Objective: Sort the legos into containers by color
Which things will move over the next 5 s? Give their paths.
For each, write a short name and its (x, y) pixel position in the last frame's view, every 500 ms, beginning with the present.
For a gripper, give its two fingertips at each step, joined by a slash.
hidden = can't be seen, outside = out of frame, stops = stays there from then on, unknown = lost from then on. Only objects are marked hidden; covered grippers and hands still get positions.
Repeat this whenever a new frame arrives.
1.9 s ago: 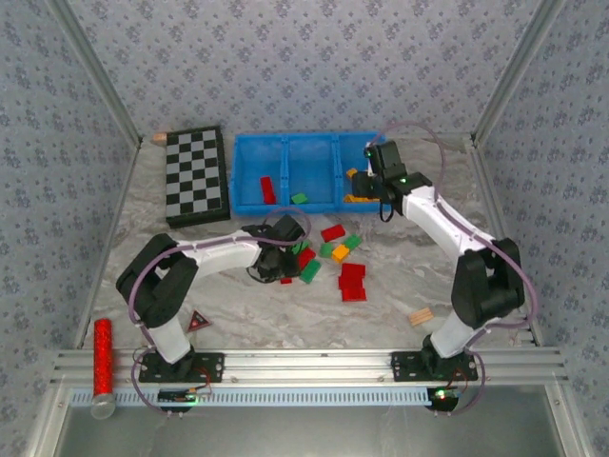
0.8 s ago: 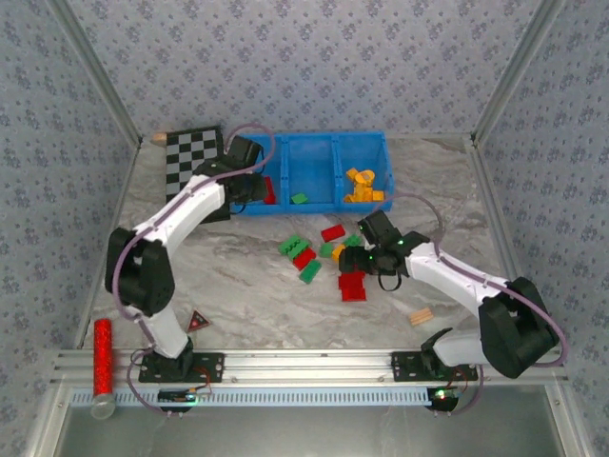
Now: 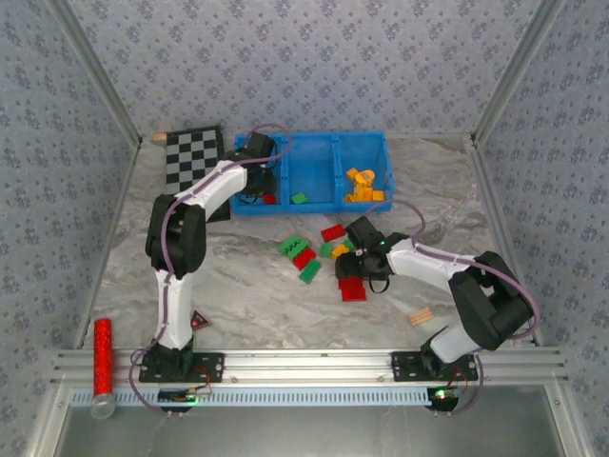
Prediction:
robot's left gripper: (257, 191)/(268, 189) (254, 197)/(270, 195) (244, 163)/(266, 158) (208, 209)/(234, 208) (225, 252)/(246, 253) (230, 261)/(250, 262) (232, 257)/(254, 258) (282, 266)/(302, 276) (324, 286)/(349, 297) (337, 293)/(365, 301) (342, 292)/(369, 298)
robot's right gripper: (343, 272)/(367, 273) (345, 269)/(364, 269) (337, 231)/(356, 228) (284, 172)/(301, 163) (250, 180)/(261, 165) (254, 194)/(263, 177) (251, 195)/(262, 174) (252, 168)/(268, 146) (303, 171)/(329, 151) (343, 197)/(374, 183) (356, 207)/(387, 195)

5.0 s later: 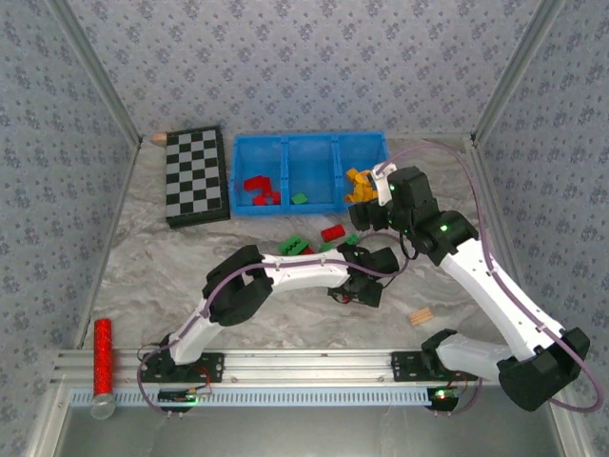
red rectangular lego: (354, 294) hidden hidden hidden hidden hidden hidden (248, 175) hidden hidden (250, 176)
robot's left gripper: (342, 292)/(369, 298) (340, 293)/(360, 296) (302, 254)/(323, 256) (235, 184)/(255, 181) (233, 169)/(251, 165) (239, 166)/(258, 163) (239, 165)/(260, 162) (242, 166)/(264, 161) (242, 150)/(267, 144) (263, 222)/(288, 227) (285, 261)/(309, 272)
robot's right gripper: (356, 207)/(387, 195) (379, 206)/(410, 205) (365, 227)/(389, 234) (344, 230)/(367, 238) (351, 232)/(370, 243) (349, 235)/(366, 246) (347, 237)/(357, 243) (348, 238)/(356, 242) (356, 227)/(364, 230) (340, 164)/(348, 164) (303, 170)/(310, 167)

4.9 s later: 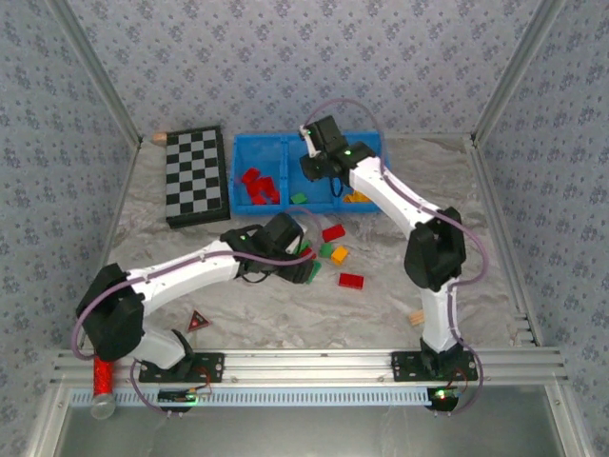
green rectangular lego: (310, 271) hidden hidden hidden hidden hidden (319, 180) hidden hidden hidden hidden
robot's left gripper: (282, 258)/(305, 269) (292, 272)/(314, 284) (299, 270)/(321, 282) (301, 273)/(320, 283) (304, 277)/(314, 281) (312, 252)/(321, 255) (311, 166)/(320, 168) (312, 175)/(321, 176) (310, 188)/(319, 189) (307, 189)/(322, 189) (312, 170)/(329, 171)
robot's right gripper: (309, 166)/(316, 163) (298, 188)/(304, 185) (300, 193)/(310, 187) (298, 193)/(312, 186) (311, 177)/(335, 167) (344, 231)/(372, 221) (341, 247)/(367, 237) (333, 261)/(357, 251) (328, 259)/(350, 249) (331, 257)/(343, 251) (341, 246)/(353, 241)

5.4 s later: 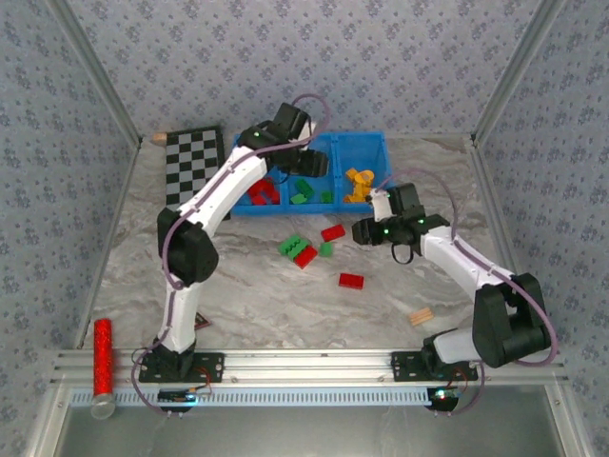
green rectangular lego: (289, 244) (289, 244) (289, 244) (289, 244) (290, 243) (292, 240) (292, 236) (298, 211) (314, 176) (322, 176) (322, 177)
robot's left gripper: (303, 167)/(321, 169) (275, 216)/(294, 218) (264, 247)/(284, 251) (266, 243)/(284, 250) (269, 247)/(285, 254) (274, 243)/(287, 249) (278, 247)/(285, 250) (285, 222)/(291, 225) (307, 179)/(314, 182) (308, 188)/(316, 190) (305, 188)/(318, 191)
robot's right gripper: (355, 232)/(366, 230) (359, 188)/(370, 189) (347, 172)/(360, 170) (350, 179)/(362, 176) (350, 179)/(366, 176) (350, 176)/(369, 172) (363, 202)/(384, 200) (354, 258)/(378, 254) (347, 261)/(371, 260) (339, 255)/(362, 255) (331, 249)/(351, 250)

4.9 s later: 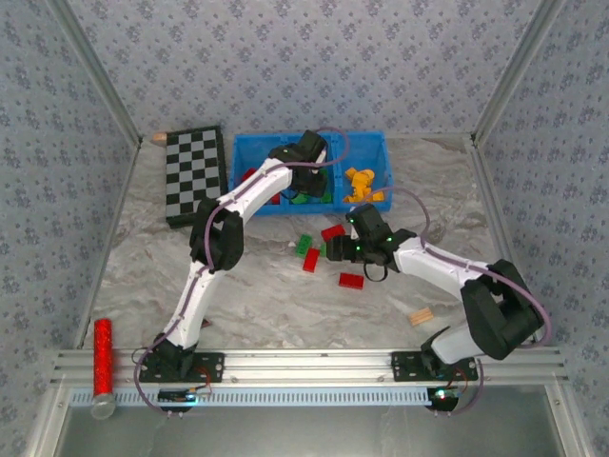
green rectangular lego: (304, 188) (304, 188) (304, 188) (304, 188) (304, 188) (305, 188) (306, 188) (307, 189) (312, 189) (318, 189) (320, 189)
robot's left gripper: (305, 188)/(318, 191) (297, 179)/(312, 182) (277, 203)/(294, 209) (278, 226)/(295, 234) (324, 283)/(333, 302) (341, 277)/(345, 298) (346, 278)/(347, 299) (350, 262)/(352, 283) (351, 270)/(351, 291) (350, 275)/(350, 293) (350, 282)/(350, 291)
robot's right gripper: (331, 250)/(353, 251) (323, 244)/(341, 245) (322, 245)/(336, 246) (330, 247)/(338, 247) (339, 201)/(347, 200) (321, 175)/(328, 172) (309, 181)/(316, 177) (307, 183)/(316, 178) (305, 185)/(318, 178) (304, 186)/(321, 176) (305, 177)/(319, 171)

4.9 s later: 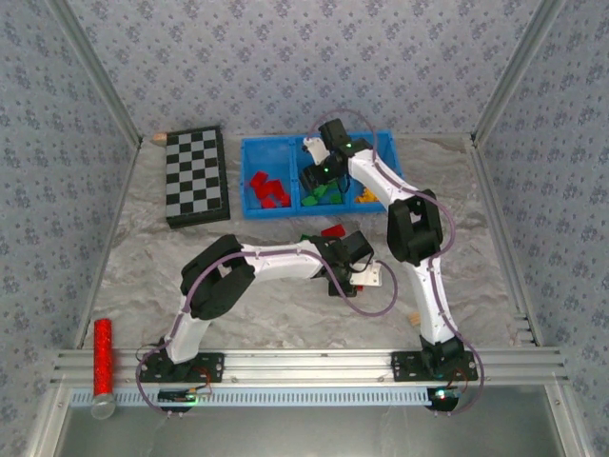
red rectangular lego: (352, 283) (328, 249) (304, 216) (286, 196) (278, 195) (269, 194) stops
robot's left gripper: (350, 281)/(350, 291) (348, 284)/(348, 294) (328, 271)/(331, 280) (274, 186)/(282, 189) (265, 183)/(274, 183) (262, 190)/(271, 190) (259, 181)/(274, 181) (252, 168)/(269, 169) (249, 198)/(267, 201) (254, 242)/(274, 250) (281, 253)/(300, 266)
robot's right gripper: (306, 183)/(320, 176) (305, 172)/(317, 167) (315, 155)/(331, 149) (334, 179)/(351, 178) (327, 215)/(345, 214) (308, 232)/(326, 231) (294, 238)/(312, 237) (296, 246)/(312, 244) (302, 244)/(311, 243) (308, 187)/(317, 186) (309, 178)/(317, 175)

